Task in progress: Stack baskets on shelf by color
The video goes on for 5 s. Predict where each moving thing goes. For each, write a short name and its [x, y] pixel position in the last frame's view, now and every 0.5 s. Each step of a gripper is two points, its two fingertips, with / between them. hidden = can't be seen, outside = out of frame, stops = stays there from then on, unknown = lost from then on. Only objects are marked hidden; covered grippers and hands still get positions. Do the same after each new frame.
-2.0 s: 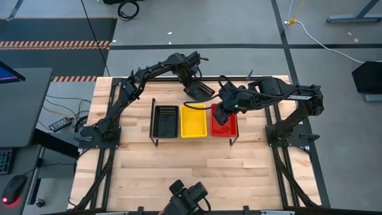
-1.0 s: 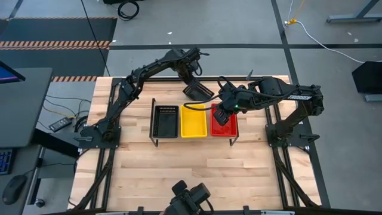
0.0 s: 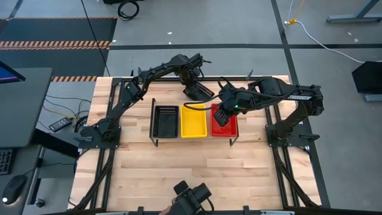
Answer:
black plastic basket: [198, 92] [195, 92] [192, 83] [182, 72] [177, 87] [172, 101] [168, 108] [167, 111] [165, 113] stops
robot's left gripper: [189, 87]/[191, 89] [188, 86]/[189, 87] [185, 75]/[186, 75] [173, 56]/[173, 57] [161, 61]/[161, 62] [166, 86]/[166, 86] [167, 94]/[166, 95] [165, 98]/[165, 99] [163, 97]/[163, 97] [163, 95]/[163, 96] [166, 99]/[166, 99]

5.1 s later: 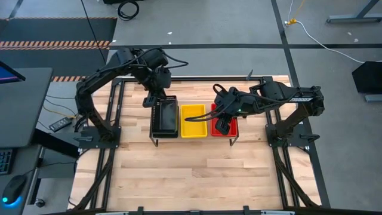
robot's left gripper: [166, 98]/[166, 99] [165, 102]/[165, 102] [164, 103]/[163, 104] [166, 105]/[165, 106] [169, 103]/[168, 106] [168, 97]/[167, 103] [172, 113]/[171, 118] [172, 104]/[171, 109] [171, 108]/[170, 113] [167, 114]/[167, 118] [170, 109]/[170, 113]

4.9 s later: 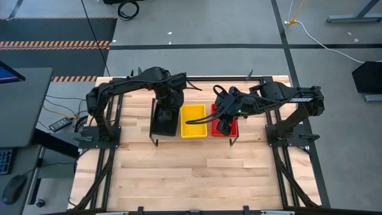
robot's left gripper: [170, 110]/[170, 114] [169, 111]/[170, 116] [168, 122]/[168, 126] [168, 128]/[168, 132] [168, 129]/[168, 133] [175, 118]/[175, 123] [181, 109]/[181, 114] [180, 105]/[179, 110] [182, 106]/[181, 111] [177, 107]/[176, 112] [177, 111]/[177, 116]

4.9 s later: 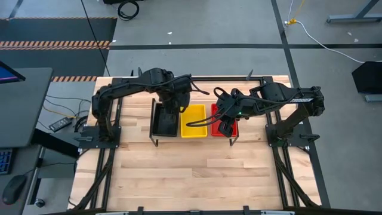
robot's left gripper: [177, 110]/[177, 115] [181, 114]/[180, 118] [179, 112]/[178, 116] [180, 112]/[179, 116] [177, 111]/[176, 115] [177, 99]/[177, 104] [166, 82]/[166, 82] [157, 74]/[157, 74] [159, 91]/[159, 91] [150, 104]/[150, 104] [151, 109]/[151, 109]
robot's right gripper: [215, 118]/[217, 113] [215, 117]/[217, 113] [215, 117]/[217, 113] [215, 117]/[217, 113] [215, 117]/[217, 113] [213, 115]/[214, 111] [226, 91]/[226, 89] [240, 88]/[240, 88] [255, 96]/[255, 96] [247, 115]/[247, 115] [257, 102]/[257, 102]

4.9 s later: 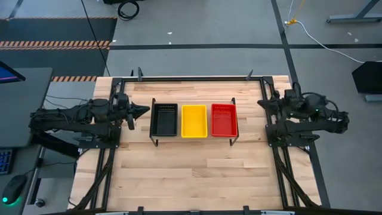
robot's left gripper: [151, 108]/[151, 108] [154, 112]/[154, 112] [155, 116]/[155, 116] [154, 117]/[154, 117] [154, 120]/[154, 120] [153, 118]/[153, 118] [155, 120]/[155, 120] [156, 124]/[156, 124] stops
robot's right gripper: [256, 102]/[256, 102] [250, 109]/[250, 109] [241, 118]/[241, 118] [239, 118]/[239, 118] [239, 120]/[239, 120] stops

